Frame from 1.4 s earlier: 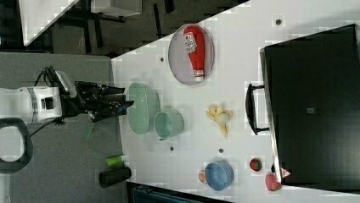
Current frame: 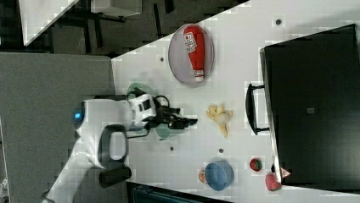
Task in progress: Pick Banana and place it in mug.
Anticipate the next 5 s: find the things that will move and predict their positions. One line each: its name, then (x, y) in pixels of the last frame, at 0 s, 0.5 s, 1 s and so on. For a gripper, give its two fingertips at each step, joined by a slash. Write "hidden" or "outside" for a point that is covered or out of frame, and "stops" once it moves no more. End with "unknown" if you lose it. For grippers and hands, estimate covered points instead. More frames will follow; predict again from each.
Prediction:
peeled yellow toy banana: (221, 118) (221, 118) (215, 116) (202, 110) (189, 105) (158, 105) (129, 120) (117, 131) (142, 132) (158, 131) (164, 130)
black robot gripper: (181, 111)/(197, 121) (206, 115)/(217, 121) (216, 116)/(223, 119) (203, 111)/(210, 114) (191, 106)/(197, 108) (162, 107)/(168, 109) (134, 121)/(139, 123) (122, 132)/(127, 134) (146, 133)/(151, 136) (151, 129)/(159, 134) (138, 120)/(151, 128)

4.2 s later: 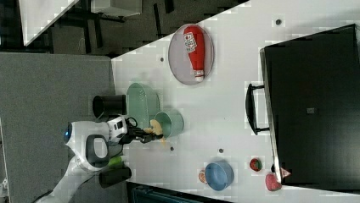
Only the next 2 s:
peeled yellow toy banana: (155, 132) (161, 131) (164, 130) stops
black robot gripper: (158, 134)/(163, 136) (145, 125)/(155, 131) (130, 116)/(144, 129) (113, 110)/(127, 132) (105, 107)/(119, 133)

